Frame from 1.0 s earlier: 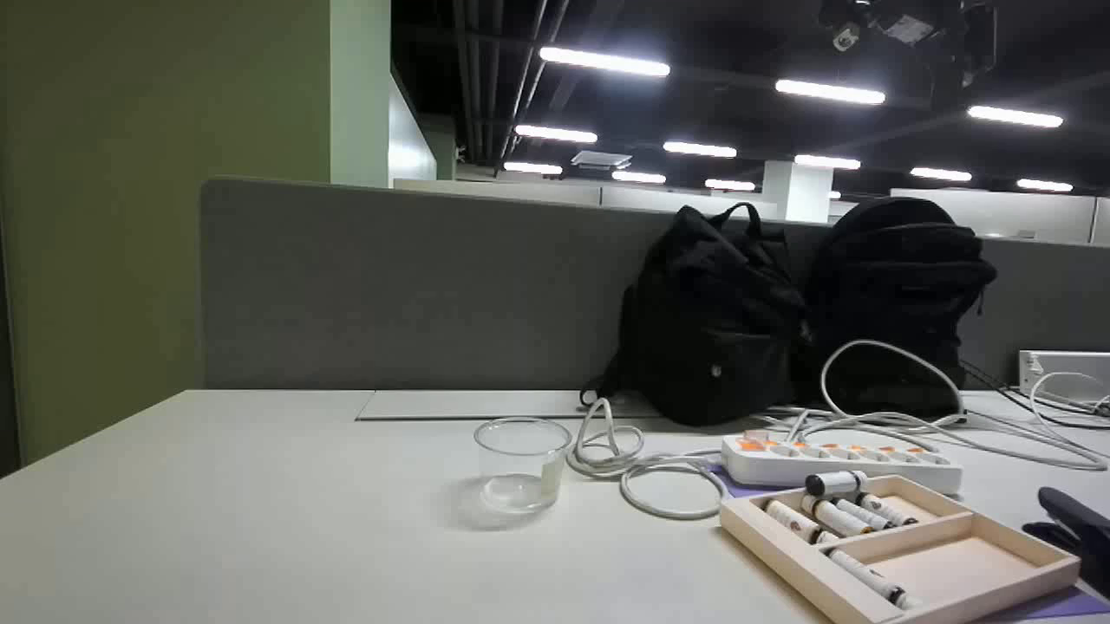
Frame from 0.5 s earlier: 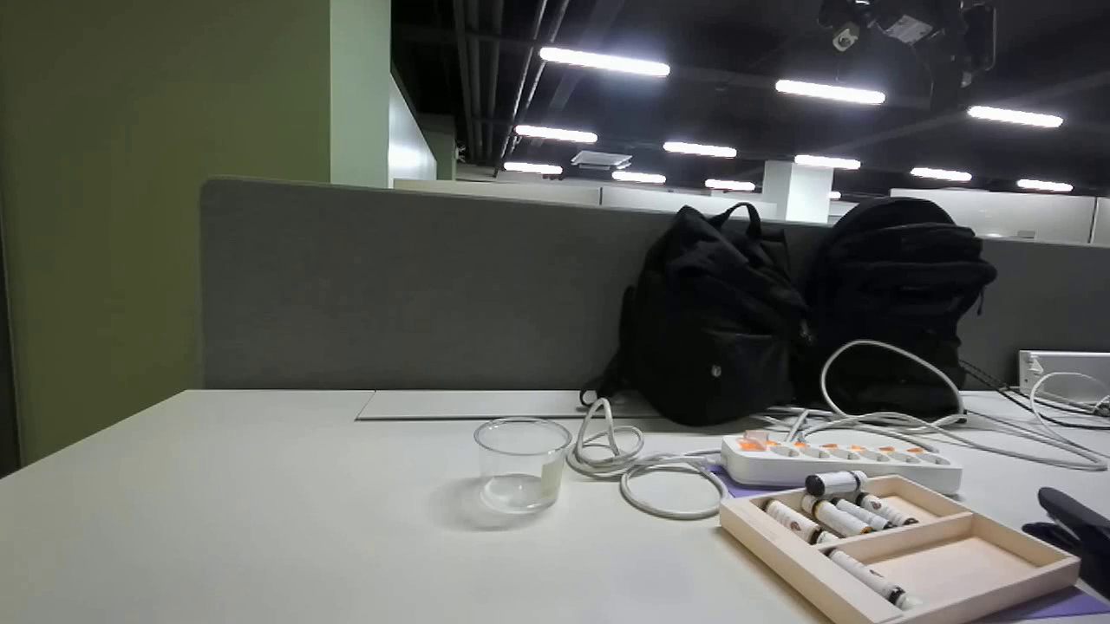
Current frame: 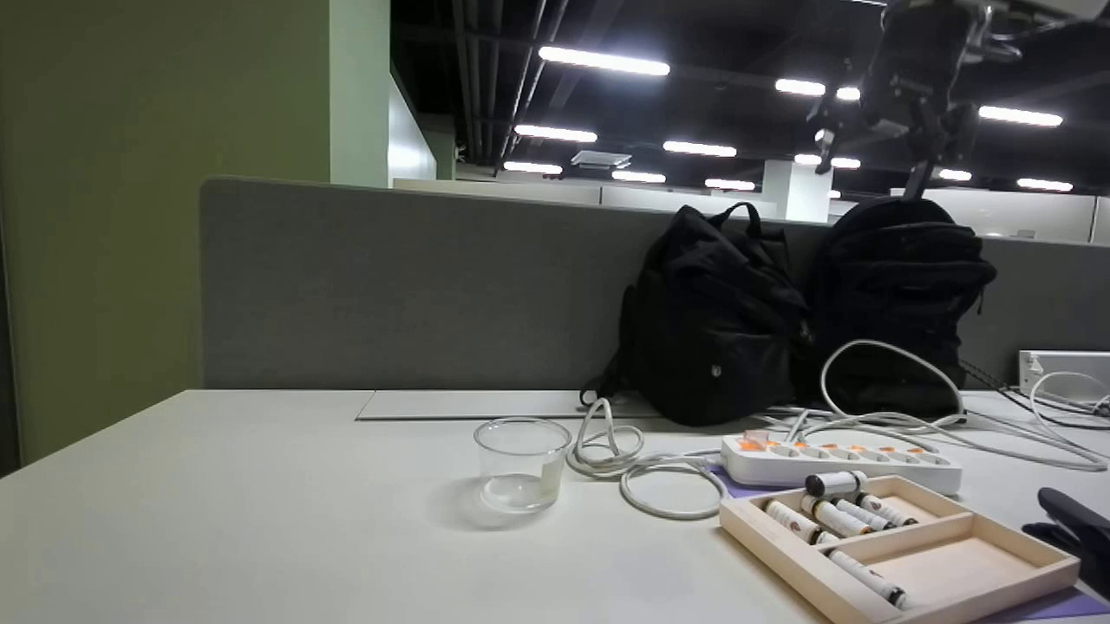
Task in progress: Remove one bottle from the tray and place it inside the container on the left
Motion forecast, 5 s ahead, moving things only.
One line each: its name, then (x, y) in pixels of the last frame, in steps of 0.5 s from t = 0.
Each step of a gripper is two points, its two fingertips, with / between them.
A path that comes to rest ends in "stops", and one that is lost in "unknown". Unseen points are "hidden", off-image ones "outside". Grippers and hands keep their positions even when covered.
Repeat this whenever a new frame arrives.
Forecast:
small white bottle with black cap: (836, 484) (836, 484) (836, 484) (836, 484) (836, 484) (829, 478) (784, 418) (701, 334) (616, 314) (559, 389) (517, 419)
gripper: (906, 200)/(826, 174) (902, 285)/(823, 260) (903, 314)/(823, 289) (914, 464)/(829, 433) (873, 505)/(803, 469) (827, 489)/(798, 472) (798, 455)/(778, 445) (712, 313)/(691, 303) (615, 298)/(596, 284) (565, 388)/(547, 373) (526, 408)/(506, 391)

